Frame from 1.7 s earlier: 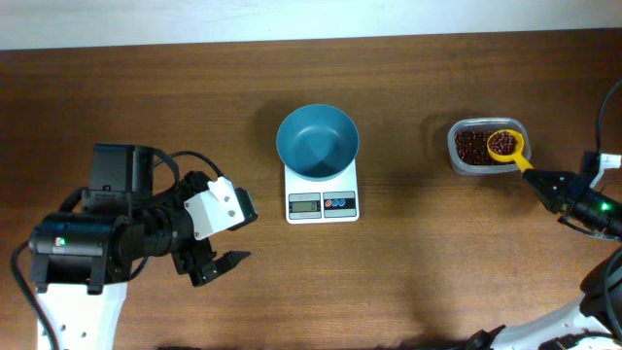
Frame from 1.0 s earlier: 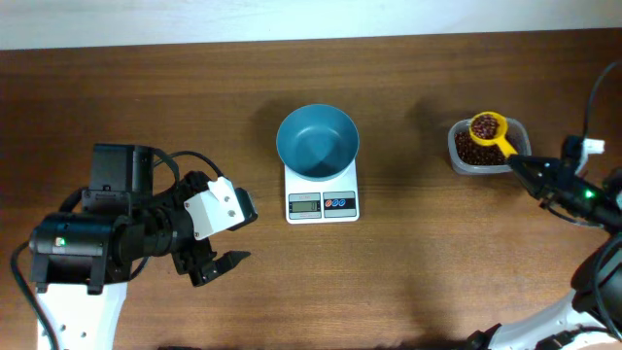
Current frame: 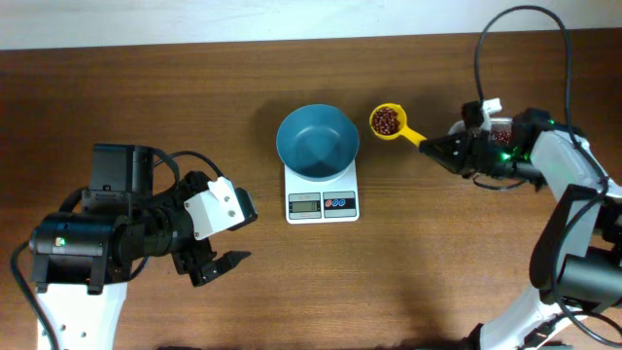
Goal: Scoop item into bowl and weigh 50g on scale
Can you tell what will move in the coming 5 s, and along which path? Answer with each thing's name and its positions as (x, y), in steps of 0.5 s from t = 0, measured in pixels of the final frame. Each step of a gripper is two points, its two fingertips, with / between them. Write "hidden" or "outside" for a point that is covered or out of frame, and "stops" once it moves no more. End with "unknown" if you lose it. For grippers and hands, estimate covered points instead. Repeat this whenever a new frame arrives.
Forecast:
yellow measuring scoop: (401, 130) (376, 126) (352, 124) (340, 126) (343, 124) (347, 122) (343, 131) (341, 137) stops
robot's right gripper: (419, 145)/(419, 145) (390, 137)/(390, 137) (369, 137)/(369, 137) (358, 137)/(358, 137) (361, 135)/(361, 135) (367, 129)/(367, 129) (351, 146)/(351, 146) stops

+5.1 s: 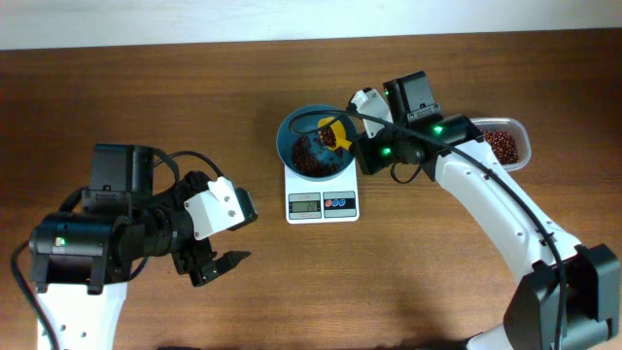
yellow measuring scoop: (340, 139) (332, 142) (333, 135) (333, 135) (327, 141) (335, 126) hidden hidden hidden hidden hidden
robot's right gripper: (353, 149)/(353, 149) (343, 154)/(343, 154) (345, 147)/(345, 147) (345, 148)/(346, 148) (339, 154)/(339, 154) (345, 146)/(345, 146) (509, 131)/(509, 131) (511, 147)/(511, 147) (498, 141)/(498, 141) (481, 155)/(482, 155) (467, 155)/(468, 155)

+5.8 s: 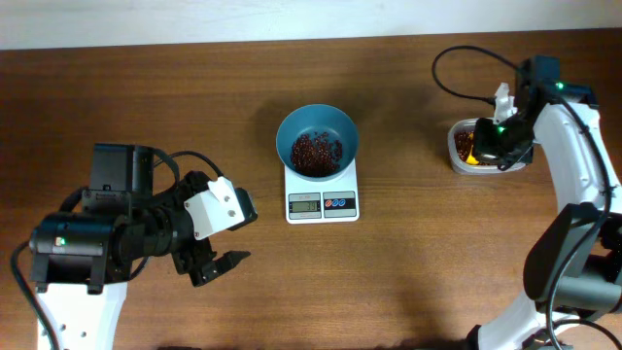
yellow measuring scoop: (479, 152) (489, 150) (499, 149) (494, 140) (479, 126) (465, 112) (373, 119) (338, 132) stops
robot's right gripper: (479, 157)/(479, 157) (494, 155)/(494, 155) (507, 157)/(507, 157) (509, 158)/(509, 158) (503, 144)/(503, 145) (476, 127)/(476, 127) (393, 131)/(393, 131) (359, 141)/(359, 141) (347, 151)/(348, 151) (356, 138)/(356, 138) (348, 140)/(348, 140)

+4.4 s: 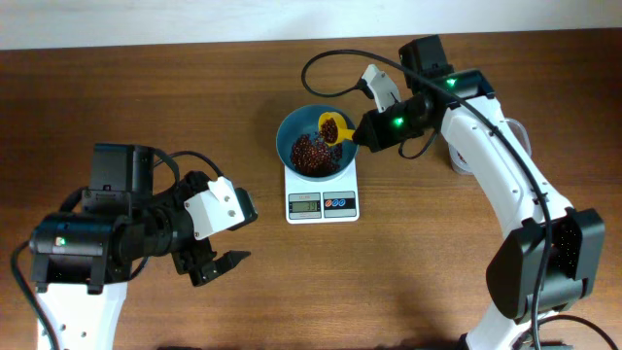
robot's right gripper: (355, 138)/(355, 138) (346, 139)/(347, 139) (350, 140)/(350, 140) (346, 141)/(346, 141) (343, 137)/(343, 137) (335, 138)/(336, 138) (339, 137)/(339, 137) (341, 135)/(341, 135) (345, 134)/(345, 134) (353, 135)/(353, 135) (346, 134)/(347, 134)

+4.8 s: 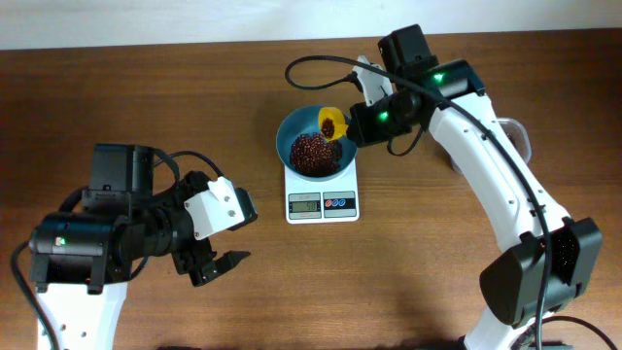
yellow measuring scoop: (341, 124) (341, 122) (399, 118) (457, 114) (507, 135) (511, 135) (502, 139) (489, 132) (474, 122) (478, 114) (491, 153)
robot's right gripper: (349, 134)/(349, 134) (352, 128)/(352, 128) (373, 106)/(374, 106) (473, 119)/(473, 119) (531, 151)/(531, 151) (521, 142)/(521, 142) (508, 139)/(509, 139) (510, 136)/(510, 136) (478, 129)/(479, 129) (493, 106)/(493, 106) (527, 196)/(527, 196)

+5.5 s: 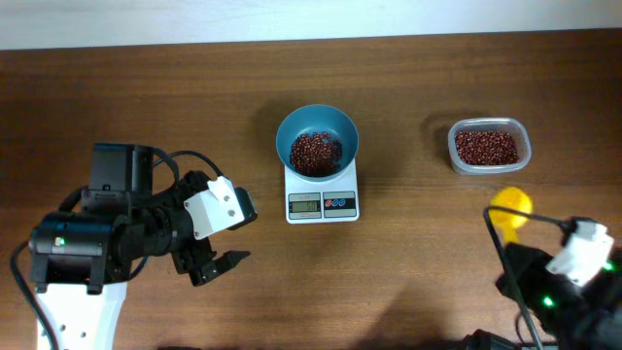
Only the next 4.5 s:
yellow measuring scoop: (510, 224) (456, 223) (456, 224) (475, 233) (483, 236) (485, 237) (486, 238) stops
robot's right gripper: (507, 247)/(508, 247) (457, 240)/(457, 240) (455, 237)/(457, 239) (459, 233)/(472, 251) (451, 227)/(471, 262) (467, 229)/(496, 265) (472, 248)/(507, 282) (511, 199)/(552, 237) (532, 153)/(573, 192) (496, 194)/(551, 213)

